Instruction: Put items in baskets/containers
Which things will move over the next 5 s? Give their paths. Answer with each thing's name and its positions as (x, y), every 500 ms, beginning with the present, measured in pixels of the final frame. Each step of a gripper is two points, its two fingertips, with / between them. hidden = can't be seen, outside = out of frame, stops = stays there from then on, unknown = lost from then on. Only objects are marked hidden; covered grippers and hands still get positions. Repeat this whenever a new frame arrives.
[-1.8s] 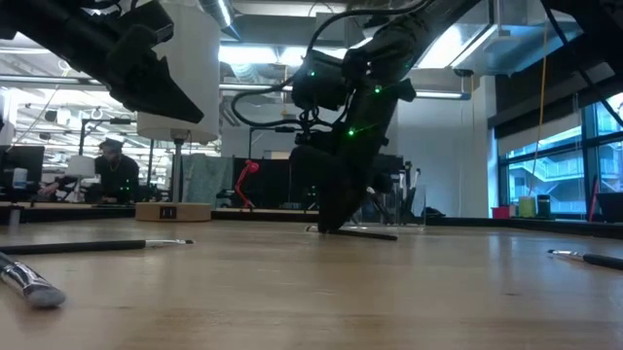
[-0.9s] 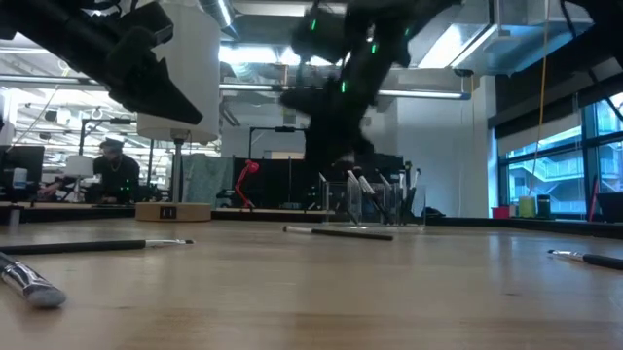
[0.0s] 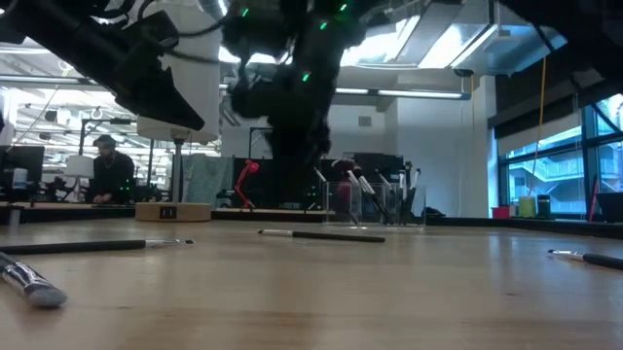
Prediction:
thin black makeup brush: (322, 235) (332, 236) (332, 236) (326, 213) (315, 149) (319, 127) (331, 175) (335, 193) stops
robot's left gripper: (202, 128)/(203, 127) (190, 142)/(190, 142) (189, 142)/(190, 142) (188, 143)/(189, 143) (180, 150)/(181, 150) (181, 150)/(182, 150) (181, 148)/(183, 149) (181, 148)/(183, 148) (183, 145)/(185, 145) (204, 123)/(207, 124) (215, 129)/(217, 129)
robot's right gripper: (276, 202)/(281, 201) (297, 230)/(302, 228) (307, 248)/(309, 247) (301, 237)/(302, 237) (314, 144)/(315, 144) (305, 124)/(307, 124) (326, 160)/(331, 160) (321, 133)/(329, 138) (468, 161)/(481, 164) (531, 199)/(547, 199) (569, 242)/(589, 235)

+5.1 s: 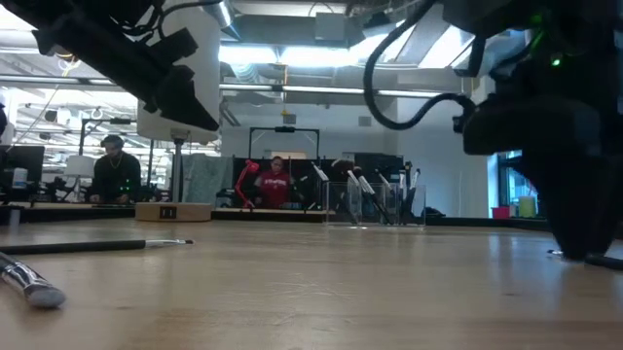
fine-tipped black makeup brush: (596, 260) (596, 260) (582, 257) (431, 234) (407, 241) (409, 241) (419, 241) (425, 241) (427, 240) (417, 238) (337, 166)
robot's left gripper: (216, 129)/(218, 129) (214, 135)/(216, 135) (206, 149)/(208, 149) (197, 152)/(199, 151) (191, 156)/(193, 156) (194, 152)/(196, 152) (188, 158)/(190, 158) stops
robot's right gripper: (570, 263)/(591, 258) (596, 295)/(605, 292) (529, 260)/(531, 259) (339, 135)/(339, 135) (345, 182)/(347, 183) (342, 243)/(350, 244) (341, 187)/(349, 187) (384, 243)/(390, 241) (392, 259)/(393, 258) (385, 246)/(386, 246) (324, 146)/(324, 146)

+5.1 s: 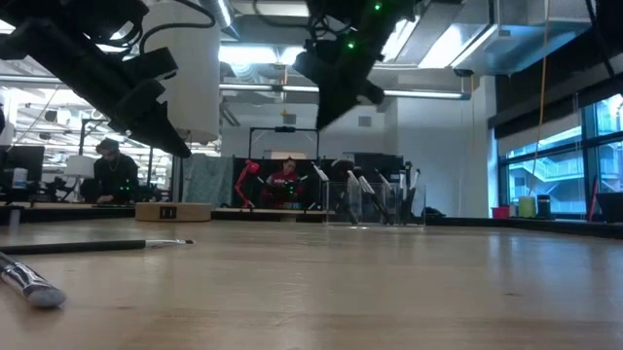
fine-tipped black makeup brush: (317, 148) (317, 213) (320, 226) (316, 226) (307, 226) (323, 231) (338, 236) (340, 236) stops
robot's right gripper: (319, 129)/(320, 129) (298, 157)/(300, 158) (318, 187)/(321, 186) (332, 220)/(340, 219) (326, 228)/(333, 227) (344, 249)/(345, 249) (389, 266)/(393, 265) (328, 226)/(338, 225) (296, 225)/(306, 226) (312, 259)/(318, 259) (312, 254)/(313, 254)

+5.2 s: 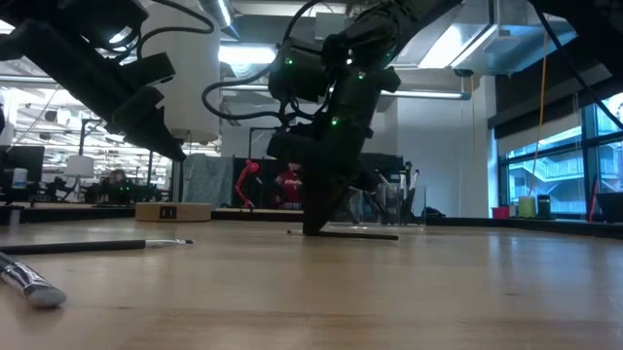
fine-tipped black makeup brush: (344, 235) (320, 175) (328, 183) (336, 192) stops
angled black makeup brush: (92, 246) (92, 246) (92, 246) (92, 246) (92, 246) (92, 246) (92, 246) (92, 246) (90, 244) (104, 239) (169, 213)
robot's left gripper: (182, 160)/(184, 160) (182, 160)/(184, 161) (182, 160)/(184, 161) (179, 162)/(181, 163) (178, 167)/(179, 167) (172, 173)/(173, 169) (184, 182)/(185, 179) (161, 221)/(166, 219) (155, 251)/(155, 251) (160, 252)/(160, 252) (270, 174)/(271, 174)
robot's right gripper: (309, 253)/(310, 253) (293, 168)/(294, 169) (309, 90)/(310, 90) (323, 140)/(324, 140) (278, 156)/(279, 156) (307, 116)/(307, 116) (347, 64)/(347, 64) (359, 55)/(360, 55) (371, 70)/(371, 70) (395, 58)/(396, 58) (443, 53)/(444, 53)

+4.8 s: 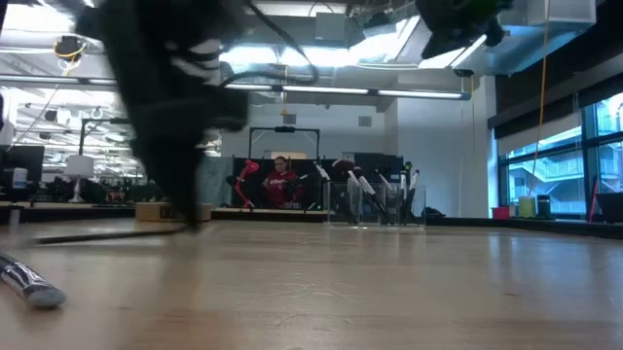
angled black makeup brush: (127, 234) (233, 180) (340, 126) (341, 139) (339, 190) stops
thick gray-bristled makeup brush: (21, 278) (21, 278) (21, 278) (21, 278) (21, 278) (21, 278) (21, 278) (21, 278) (63, 258) (134, 223) (276, 147)
robot's left gripper: (194, 234)/(195, 234) (341, 92)/(343, 92) (341, 125)/(342, 124) (340, 129)/(343, 128) (334, 127)/(345, 125) (283, 134)/(283, 128) (139, 143)/(105, 132) (32, 249)/outside (10, 273)/outside (164, 207)/(158, 209) (261, 155)/(262, 157)
robot's right gripper: (423, 56)/(424, 56) (449, 50)/(450, 50) (455, 51)/(456, 51) (455, 51)/(456, 51) (455, 51)/(456, 51) (455, 53)/(456, 53) (439, 54)/(440, 54) (433, 54)/(434, 54) (433, 54)/(434, 54) (430, 53)/(431, 53) (403, 71)/(404, 71)

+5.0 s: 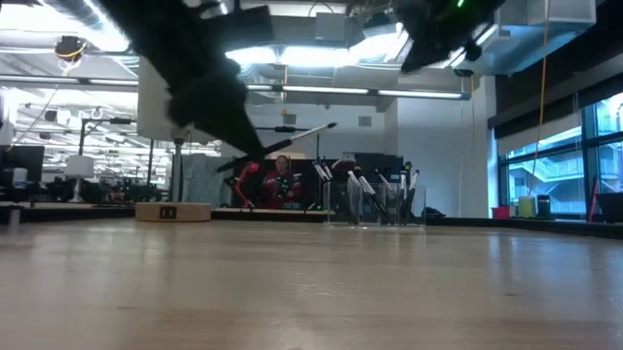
thick gray-bristled makeup brush: (276, 147) (278, 163) (262, 161) (245, 174) (254, 122) (264, 87) (265, 86) (263, 91) (263, 104) (303, 131) (371, 132)
robot's left gripper: (261, 155)/(262, 157) (272, 170)/(273, 171) (251, 160)/(253, 162) (240, 196)/(241, 198) (256, 122)/(259, 121) (265, 93)/(266, 90) (265, 94)/(266, 91) (266, 95)/(266, 92) (262, 108)/(263, 104) (250, 135)/(255, 126) (242, 148)/(249, 139)
robot's right gripper: (403, 71)/(404, 71) (398, 158)/(399, 158) (417, 225)/(418, 225) (366, 171)/(367, 172) (342, 107)/(345, 116) (312, 44)/(314, 61) (260, 59)/(265, 78) (262, 65)/(268, 83) (265, 75)/(265, 77) (279, 110)/(281, 112) (363, 101)/(365, 102)

